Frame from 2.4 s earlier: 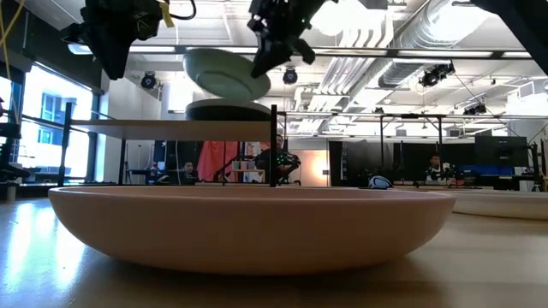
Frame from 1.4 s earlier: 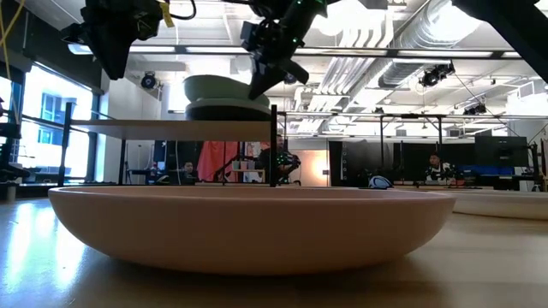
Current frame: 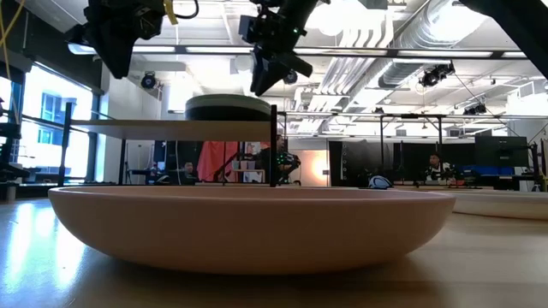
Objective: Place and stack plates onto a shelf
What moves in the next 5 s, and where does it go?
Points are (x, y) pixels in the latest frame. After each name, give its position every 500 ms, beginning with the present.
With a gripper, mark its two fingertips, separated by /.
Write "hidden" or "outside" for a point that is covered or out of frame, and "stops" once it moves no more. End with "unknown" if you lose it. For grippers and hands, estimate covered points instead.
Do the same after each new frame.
pale pink plate: (252, 228) (252, 228) (252, 228) (252, 228) (252, 228) (252, 228) (252, 228) (252, 228) (252, 228) (246, 213) (226, 194)
robot's left gripper: (121, 79)/(125, 77) (124, 79)/(128, 77) (143, 74)/(146, 71) (157, 57)/(159, 53) (147, 74)/(148, 69) (177, 114)/(179, 110) (185, 144)/(188, 140) (196, 165)/(198, 162) (199, 185)/(202, 182) (197, 198)/(200, 196) (195, 210)/(196, 209)
robot's right gripper: (256, 94)/(253, 92) (264, 69)/(262, 67) (286, 45)/(286, 45) (310, 19)/(313, 24) outside outside outside stops

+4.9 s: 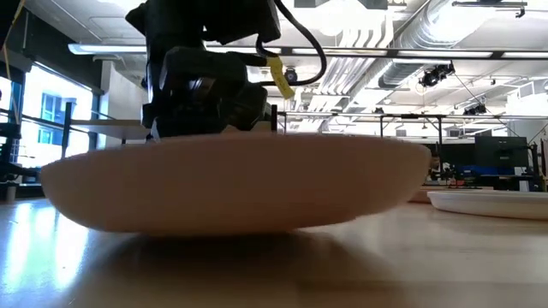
pale pink plate: (235, 183) (188, 239) (160, 157) (193, 66) (227, 63) (236, 74) (232, 90) (231, 95) stops
robot's left gripper: (193, 212)/(196, 211) (191, 209)/(191, 208) (189, 156)/(189, 156) (201, 95)/(201, 95) (208, 73)/(208, 73) (200, 75)/(200, 75) (199, 89)/(199, 89) (199, 100)/(199, 100) (196, 101)/(199, 100) (195, 99)/(200, 97) (189, 98)/(194, 96)
robot's right gripper: outside outside outside outside outside/(325, 1) (320, 22)/(325, 21) (322, 33)/(326, 32) stops

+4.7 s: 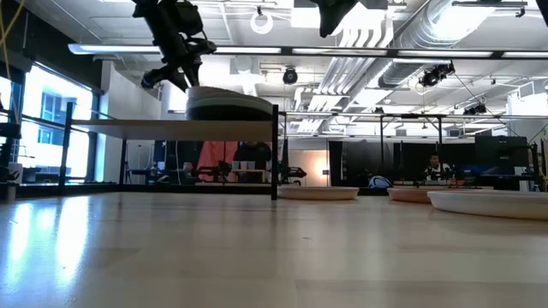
robot's left gripper: (193, 97)/(198, 95) (193, 96)/(198, 94) (192, 88)/(197, 85) (171, 49)/(174, 44) (134, 35)/(135, 27) (93, 52)/(92, 44) (75, 59)/(72, 49) (63, 68)/(59, 57) (62, 66)/(57, 54) (69, 69)/(66, 58) (69, 69)/(66, 58)
robot's right gripper: (323, 36)/(327, 34) (323, 36)/(326, 34) (321, 38)/(325, 37) (314, 45)/(318, 45) (304, 39)/(309, 42) (299, 36)/(306, 40) (303, 38)/(321, 47) (370, 99)/(385, 98) (470, 156)/(481, 145) (511, 181)/(518, 165) (508, 204)/(514, 188)

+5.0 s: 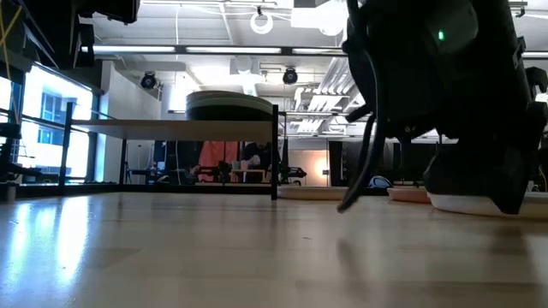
white plate: (507, 204) (509, 205) (527, 205) (419, 127) (310, 48) (264, 36) (233, 26) (223, 26) (216, 32) (210, 29) (209, 24)
robot's left gripper: (69, 69)/(66, 58) (70, 69)/(66, 58) (80, 73)/(78, 63) (81, 73)/(78, 63) (76, 72)/(79, 62) (84, 62)/(91, 51) (115, 57)/(126, 48) (124, 57)/(135, 48) (137, 63)/(147, 54) (145, 63)/(148, 60) (147, 65)/(148, 64)
robot's right gripper: (509, 205)/(514, 189) (517, 219)/(521, 208) (528, 212)/(528, 212) (413, 118)/(413, 118) outside outside outside outside (299, 6)/(299, 6) (291, 8)/(291, 8) (281, 4)/(281, 4)

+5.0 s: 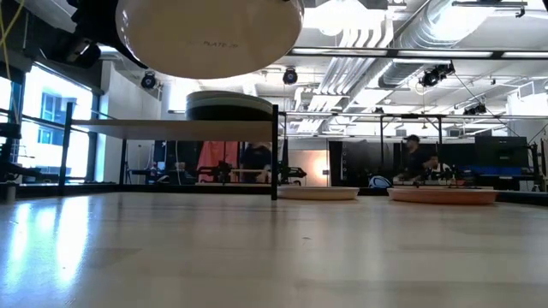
white plate: (209, 24) (176, 27) (161, 53) (158, 59) (170, 63) (152, 68) (134, 85) (132, 104) (142, 109) (141, 112) (140, 115)
robot's left gripper: (147, 65)/(148, 64) (133, 77)/(133, 77) (132, 96)/(132, 96) (137, 85)/(137, 85) (137, 72)/(137, 72) (113, 65)/(113, 65) (94, 74)/(94, 74) (93, 89)/(93, 89) (103, 100)/(103, 100) (104, 101)/(106, 102) (108, 102)/(114, 102)
robot's right gripper: (281, 4)/(281, 4) outside outside outside (287, 24)/(288, 26) (294, 57)/(293, 57) (297, 69)/(296, 70) (299, 75)/(298, 76) stops

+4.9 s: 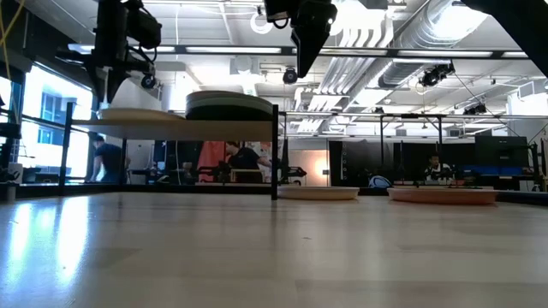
orange plate: (443, 195) (443, 195) (443, 195) (443, 195) (443, 194) (445, 188) (447, 182) (424, 155) (358, 93) (278, 56) (221, 52)
robot's left gripper: (102, 101)/(108, 102) (121, 86)/(125, 85) (135, 60)/(139, 58) (143, 52)/(146, 49) (152, 60)/(155, 57) (155, 67)/(158, 65) (154, 67)/(158, 65) (154, 66)/(157, 63) (148, 54)/(151, 50) (139, 44)/(143, 40) (127, 35)/(132, 31)
robot's right gripper: (302, 76)/(301, 77) (301, 72)/(300, 75) (346, 110)/(346, 114) (408, 151)/(409, 152) (434, 190)/(436, 188) (441, 204)/(442, 203) (442, 190)/(442, 190) (409, 129)/(409, 129) (363, 31)/(363, 31) outside (243, 6)/(243, 6)

